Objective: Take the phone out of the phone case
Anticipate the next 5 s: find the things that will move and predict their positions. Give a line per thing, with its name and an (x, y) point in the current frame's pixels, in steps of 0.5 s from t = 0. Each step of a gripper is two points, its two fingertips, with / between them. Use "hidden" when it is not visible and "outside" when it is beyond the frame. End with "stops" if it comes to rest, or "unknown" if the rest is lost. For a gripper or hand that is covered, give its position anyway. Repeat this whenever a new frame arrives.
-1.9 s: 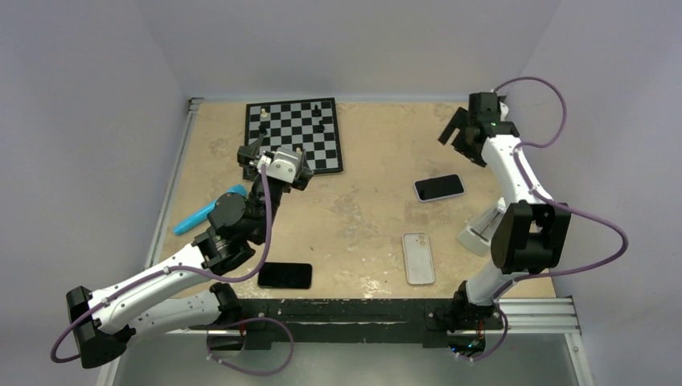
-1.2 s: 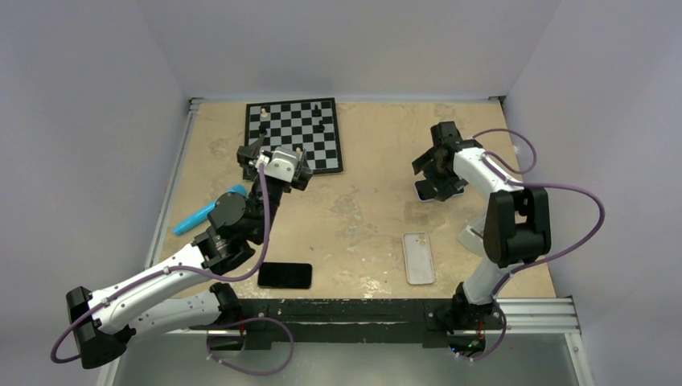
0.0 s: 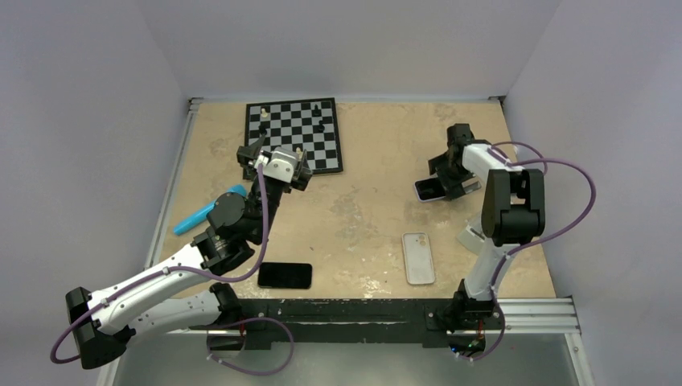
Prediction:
black smartphone: (439, 188) (435, 181) (435, 180) (430, 168) (400, 150) (361, 154) (345, 155) (348, 165) (360, 189) (362, 206) (360, 220)
lavender phone case: (439, 188) (435, 181) (435, 180) (430, 168) (400, 150) (361, 154) (345, 155) (348, 165) (360, 189) (362, 206) (360, 220)
robot's left gripper: (265, 134)/(304, 148) (265, 134)/(304, 148) (264, 133)/(303, 147) (262, 133)/(301, 146) (300, 143)/(334, 164) (326, 159)/(356, 179) (326, 163)/(346, 173) (338, 169)/(341, 171) (351, 192)/(353, 195) (357, 217)/(357, 220) (351, 210)/(352, 229)
robot's right gripper: (433, 175)/(446, 199) (431, 170)/(446, 190) (432, 175)/(444, 185) (427, 174)/(445, 184) (395, 140)/(407, 152) (363, 141)/(368, 159) (342, 150)/(345, 168) (345, 152)/(352, 166) (391, 169)/(417, 159) (365, 218)/(371, 204) (360, 223)/(361, 220)

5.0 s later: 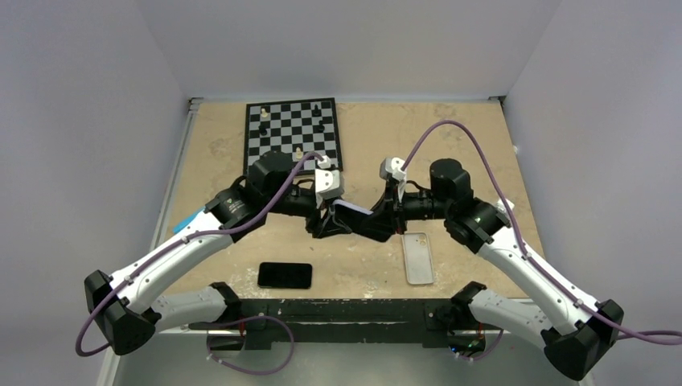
black smartphone: (360, 220) (353, 193) (348, 176) (351, 173) (351, 167) (347, 165) (342, 165) (340, 171) (340, 173) stops
lavender phone case: (360, 220) (353, 193) (348, 176) (351, 173) (351, 167) (347, 165) (342, 165) (340, 171) (340, 173) stops
robot's left gripper: (351, 209)/(352, 230) (310, 144)/(337, 165) (332, 151)/(344, 161) (354, 149)/(354, 150) (354, 153)/(355, 155) (348, 150)/(348, 150) (344, 150)/(345, 151) (345, 156)/(345, 158) (345, 158)/(345, 160) (346, 161)/(346, 164) (347, 167)/(346, 169)
robot's right gripper: (360, 222)/(361, 220) (349, 187)/(350, 186) (347, 177)/(347, 176) (348, 176)/(348, 175) (350, 167)/(350, 167) (344, 168)/(344, 167) (344, 175)/(359, 170) (364, 189)/(381, 180) (355, 210)/(357, 204) (351, 209)/(352, 204) (350, 211)/(350, 210)

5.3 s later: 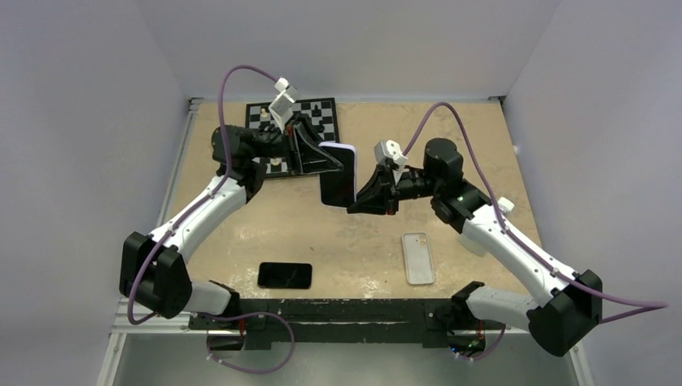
black smartphone: (338, 175) (339, 169) (340, 168) (339, 179) (341, 184) (334, 170) (316, 167) (298, 161) (295, 160) (293, 158) (287, 157)
lavender phone case: (338, 175) (339, 169) (340, 168) (339, 179) (341, 184) (334, 170) (316, 167) (298, 161) (295, 160) (293, 158) (287, 157)
robot's left gripper: (346, 164)/(345, 166) (350, 157)/(349, 159) (352, 156)/(351, 158) (352, 164)/(351, 165) (358, 168)/(356, 169) (345, 149)/(346, 150) (318, 146)/(319, 147) (296, 139)/(297, 141) (291, 138)/(291, 139) (289, 136)/(289, 137) (282, 133)/(282, 134)
robot's right gripper: (347, 206)/(347, 204) (345, 200)/(345, 198) (346, 201)/(346, 199) (345, 214)/(345, 212) (345, 217)/(345, 215) (351, 205)/(359, 184) (333, 198)/(342, 182) (319, 199)/(323, 185) (303, 198)/(304, 190) (297, 196)/(297, 189) (291, 192)/(291, 191)

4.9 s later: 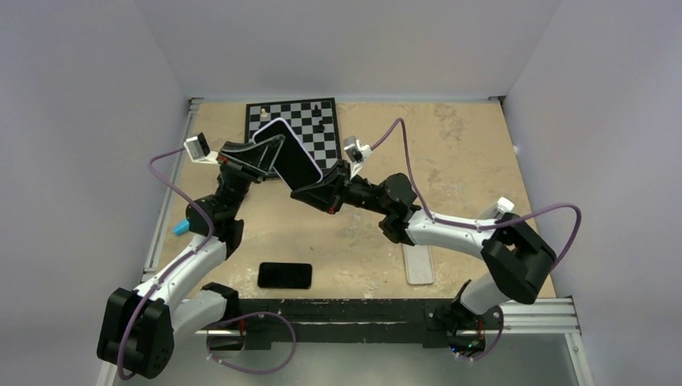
black smartphone: (288, 156) (282, 166) (285, 165) (292, 165) (308, 164) (310, 170) (309, 173) (309, 170) (308, 168) (302, 164) (300, 169)
lavender phone case: (288, 156) (282, 166) (285, 165) (292, 165) (308, 164) (310, 170) (309, 173) (309, 170) (308, 168) (302, 164) (300, 169)
robot's left gripper: (284, 133)/(283, 134) (272, 146)/(271, 146) (284, 142)/(282, 142) (292, 148)/(291, 148) (322, 137)/(321, 138) (317, 153)/(316, 156) stops
robot's right gripper: (291, 192)/(291, 191) (287, 204)/(287, 201) (297, 198)/(298, 194) (322, 203)/(333, 186) (332, 206)/(338, 189) (329, 215)/(329, 199) (324, 209)/(323, 199) (320, 206)/(320, 205) (319, 195)/(319, 193) (314, 191)/(314, 189) (312, 181)/(312, 179)

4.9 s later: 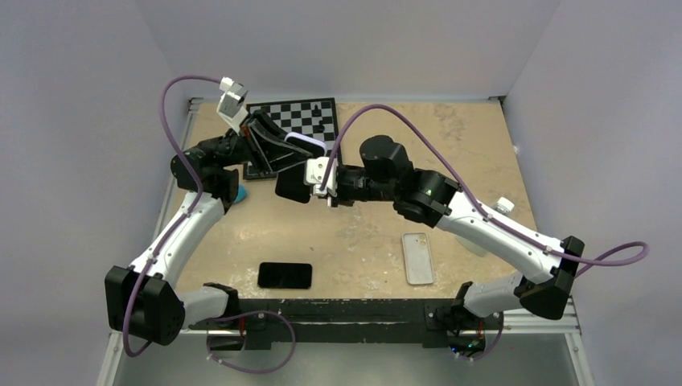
black smartphone: (299, 168) (303, 170) (302, 169) (296, 163) (294, 160) (291, 157) (290, 155) (308, 147) (329, 143) (342, 136) (344, 135)
lavender phone case: (299, 168) (303, 170) (302, 169) (296, 163) (294, 160) (291, 157) (290, 155) (308, 147) (329, 143) (342, 136) (344, 135)
robot's left gripper: (316, 152)/(315, 155) (316, 145)/(315, 148) (309, 143)/(308, 144) (301, 138)/(301, 139) (300, 136)/(300, 136) (297, 132)/(296, 132) (296, 130)/(295, 130) (302, 131)/(301, 132) (317, 139)/(312, 148) (327, 149)/(322, 167) (334, 159)/(331, 170)
robot's right gripper: (311, 186)/(311, 184) (318, 181)/(319, 175) (330, 184)/(343, 171) (320, 189)/(322, 185) (316, 189)/(317, 186) (309, 190)/(310, 188) (302, 184)/(303, 182) (310, 180)/(310, 180) (341, 171)/(341, 171) (354, 164)/(354, 164) (355, 164)/(354, 164)

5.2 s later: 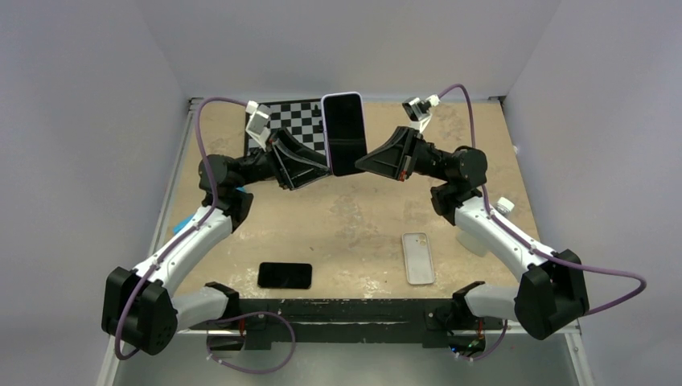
black smartphone: (344, 134) (342, 134) (338, 159) (310, 196) (292, 235) (289, 246) stops
lavender phone case: (344, 134) (342, 134) (276, 118) (234, 123) (225, 126) (229, 126) (232, 125) (236, 124) (266, 122) (336, 137) (355, 146)
robot's left gripper: (333, 161)/(332, 169) (336, 164)/(336, 166) (281, 146)/(284, 146) (239, 150)/(242, 149) (233, 152)/(237, 151) (237, 153)/(240, 152) (241, 153)/(245, 152) (242, 151)/(245, 150) (265, 144)/(268, 143) (331, 160)/(333, 160) (343, 171)/(344, 172)
robot's right gripper: (355, 163)/(354, 163) (351, 163)/(351, 163) (351, 181)/(351, 181) (326, 205)/(327, 205) (310, 237)/(311, 237) (309, 246)/(309, 246) (305, 246)/(305, 245) (306, 242)/(308, 236) (311, 213)/(322, 196) (365, 157)/(383, 154) (368, 153)/(378, 153)

